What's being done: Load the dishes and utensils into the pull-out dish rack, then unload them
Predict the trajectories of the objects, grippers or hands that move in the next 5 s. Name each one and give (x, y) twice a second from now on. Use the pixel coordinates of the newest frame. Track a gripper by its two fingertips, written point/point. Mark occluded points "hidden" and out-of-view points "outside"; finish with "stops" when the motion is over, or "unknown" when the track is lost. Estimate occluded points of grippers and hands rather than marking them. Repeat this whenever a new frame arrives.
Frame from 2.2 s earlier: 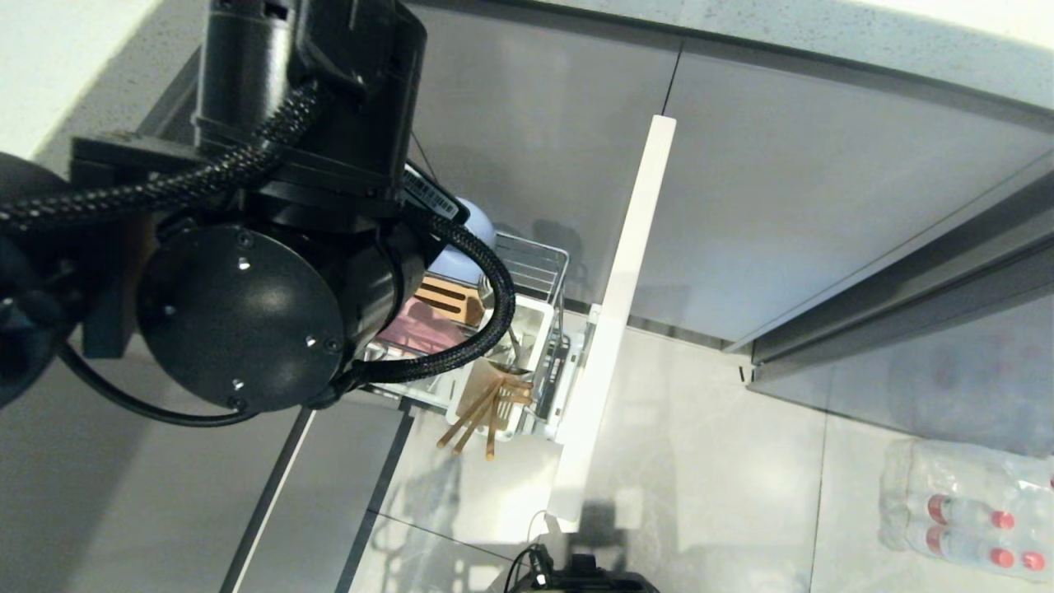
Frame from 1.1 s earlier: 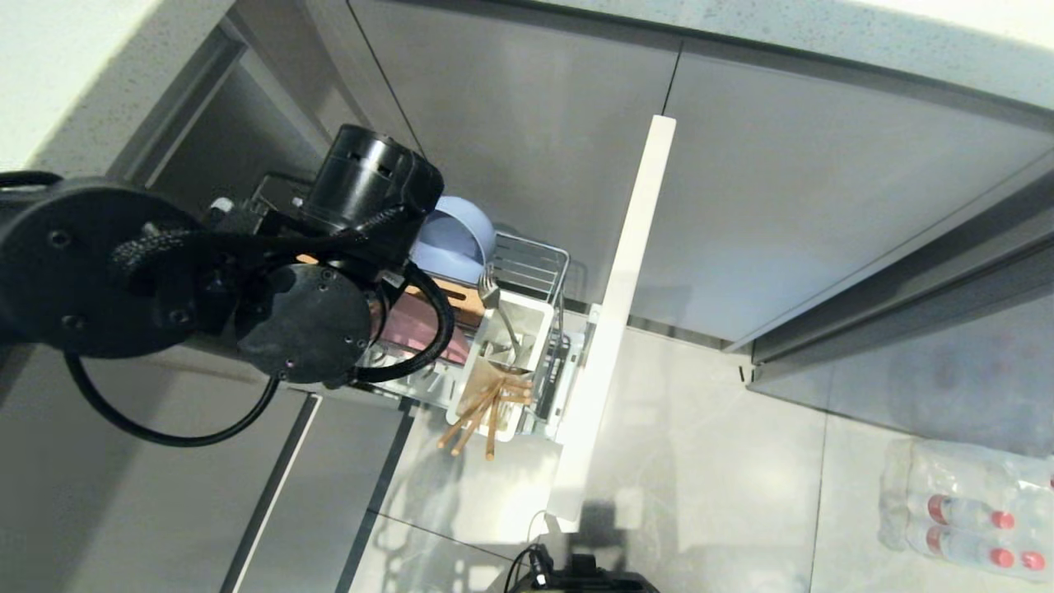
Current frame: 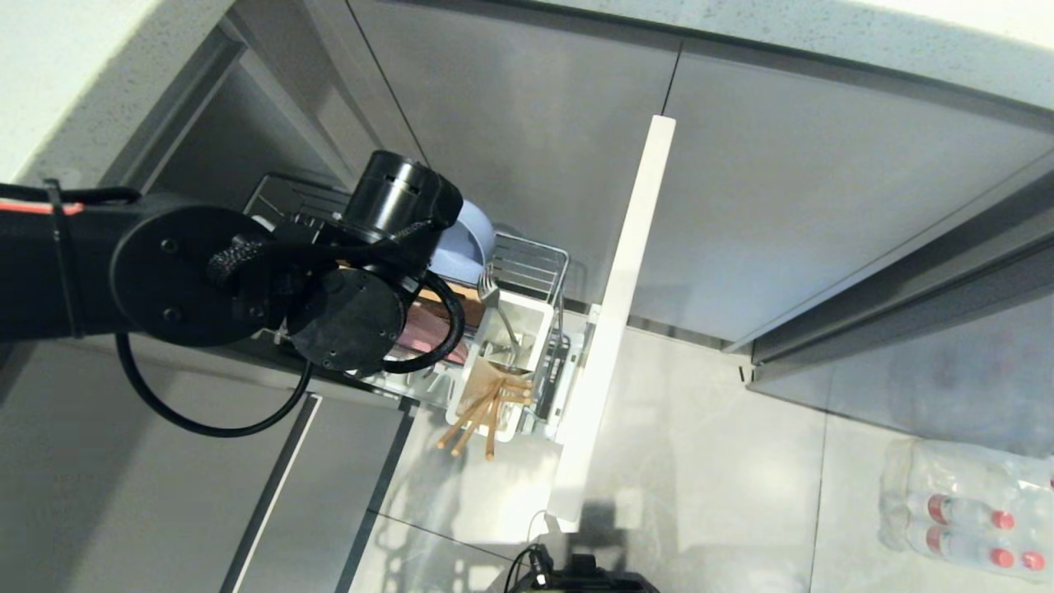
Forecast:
pink plate: (402, 326) (392, 314) (387, 293) (409, 207) (346, 8) hidden hidden hidden hidden hidden hidden
robot's left gripper: (366, 317)/(388, 288) (374, 307)/(384, 294) (372, 249)/(381, 237) (384, 136)/(395, 117) outside outside stops

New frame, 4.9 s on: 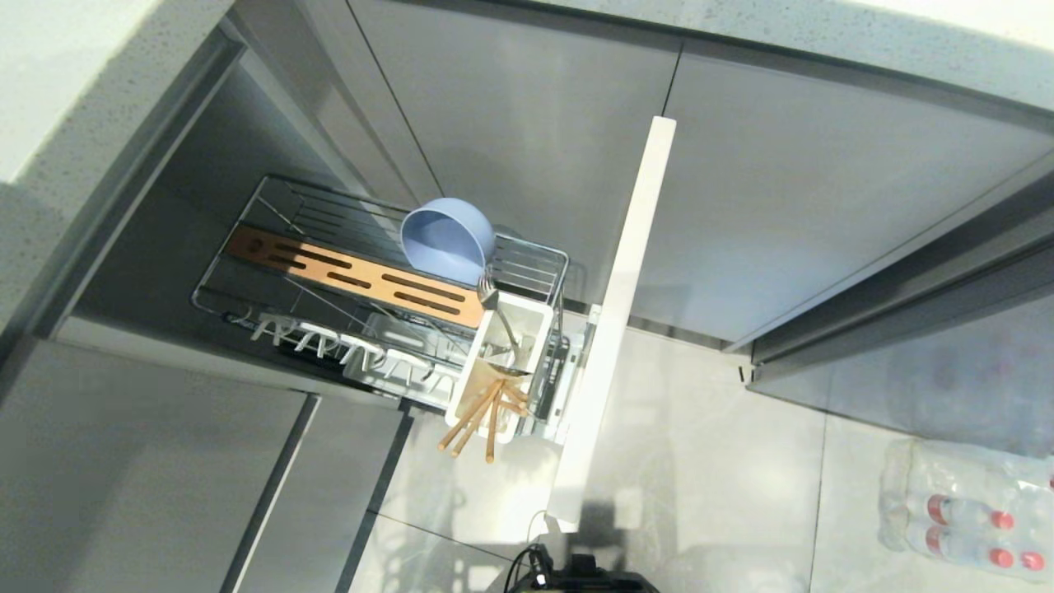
robot's left gripper: outside outside outside outside outside outside outside (43, 6)/(44, 2) (284, 158)/(286, 156) (379, 204)/(389, 194) (408, 254)/(460, 211)

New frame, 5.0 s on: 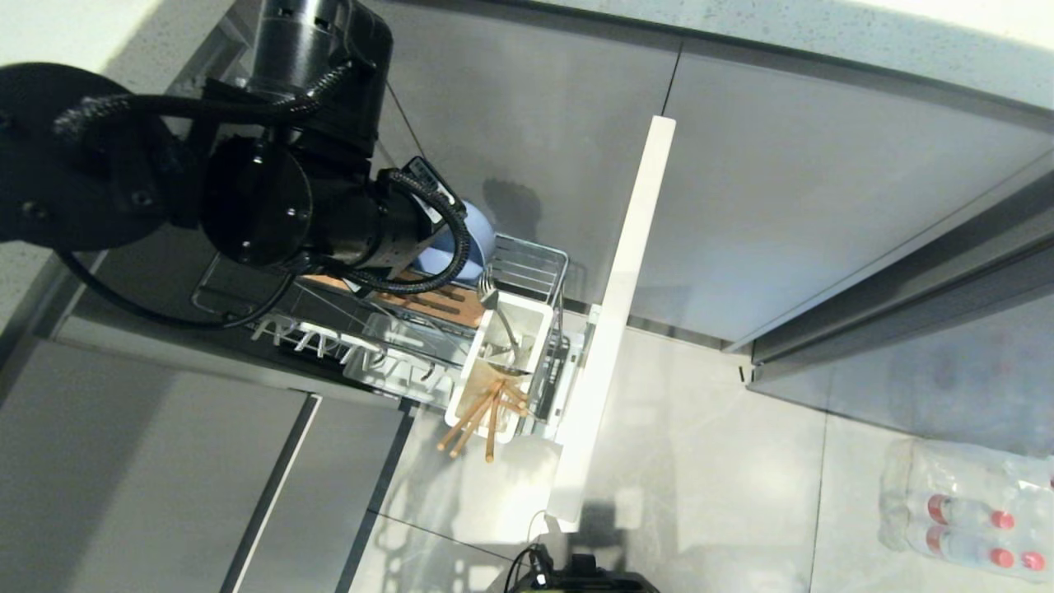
robot's left gripper: (408, 254)/(460, 211) (414, 255)/(475, 203) (426, 250)/(488, 194) (427, 257)/(489, 202) (433, 263)/(496, 209) (452, 240)/(469, 226) (462, 221)/(463, 220) (416, 144)/(418, 143) (412, 195)/(450, 158) (425, 231)/(481, 183) (435, 227)/(496, 178)

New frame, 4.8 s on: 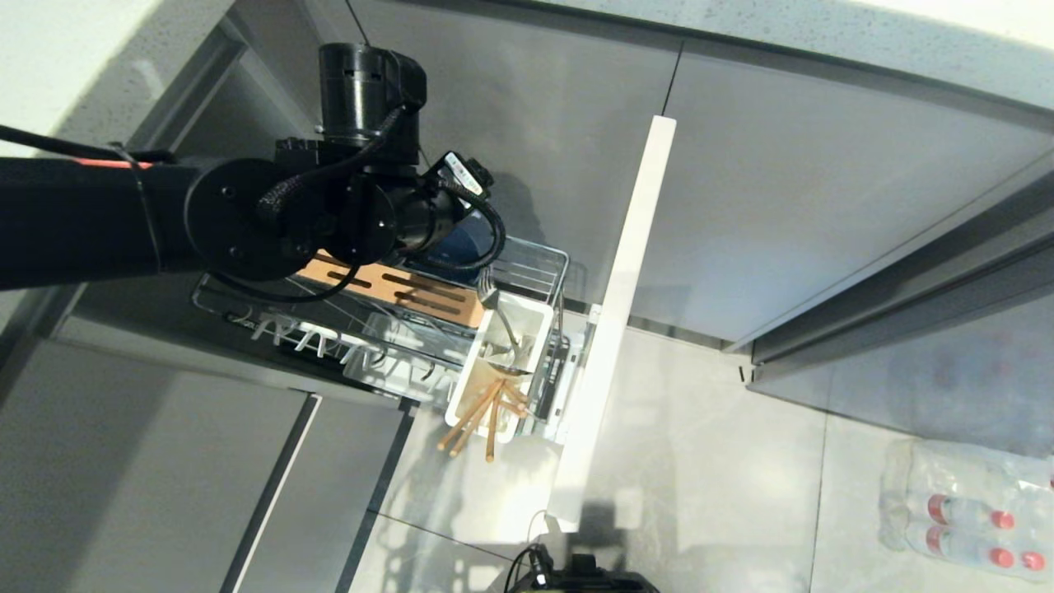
blue bowl: (443, 241) (443, 241) (442, 242) (436, 242) (423, 230) (399, 206) hidden hidden hidden hidden hidden
robot's left gripper: (432, 228)/(492, 179) (433, 230)/(496, 182) (442, 234)/(497, 194) (471, 217)/(475, 214) (471, 207)/(474, 204) (441, 153)/(444, 151) (379, 38)/(383, 33) outside outside stops

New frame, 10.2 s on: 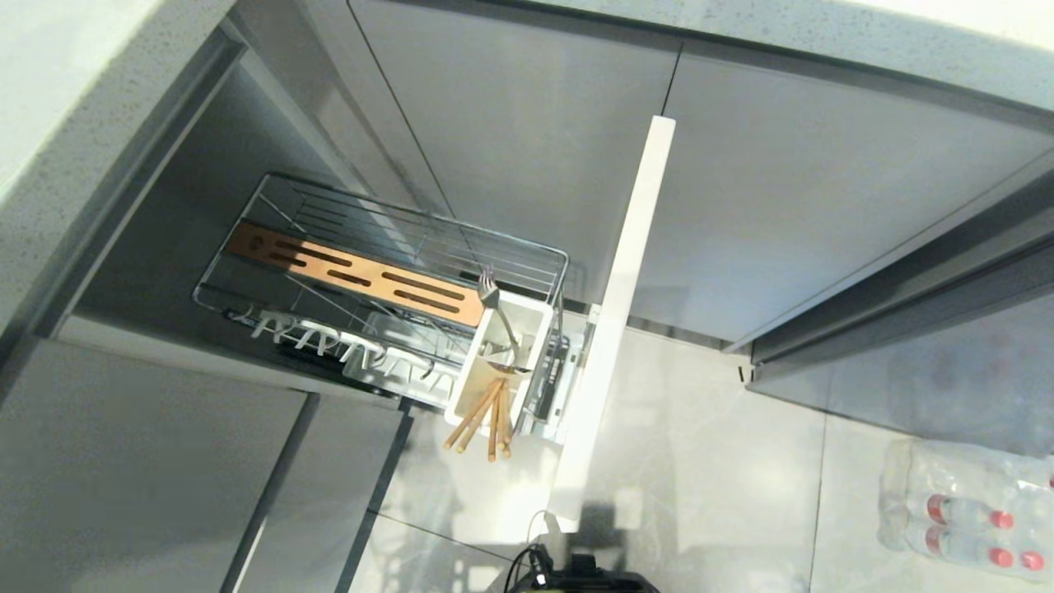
robot's left gripper: outside outside (284, 228)/(285, 228) (382, 260)/(384, 260) (461, 293)/(462, 293) (456, 285)/(490, 297) (452, 270)/(515, 284) (456, 268)/(529, 282) (455, 269)/(531, 284) (474, 271)/(510, 278) (491, 274)/(495, 275)

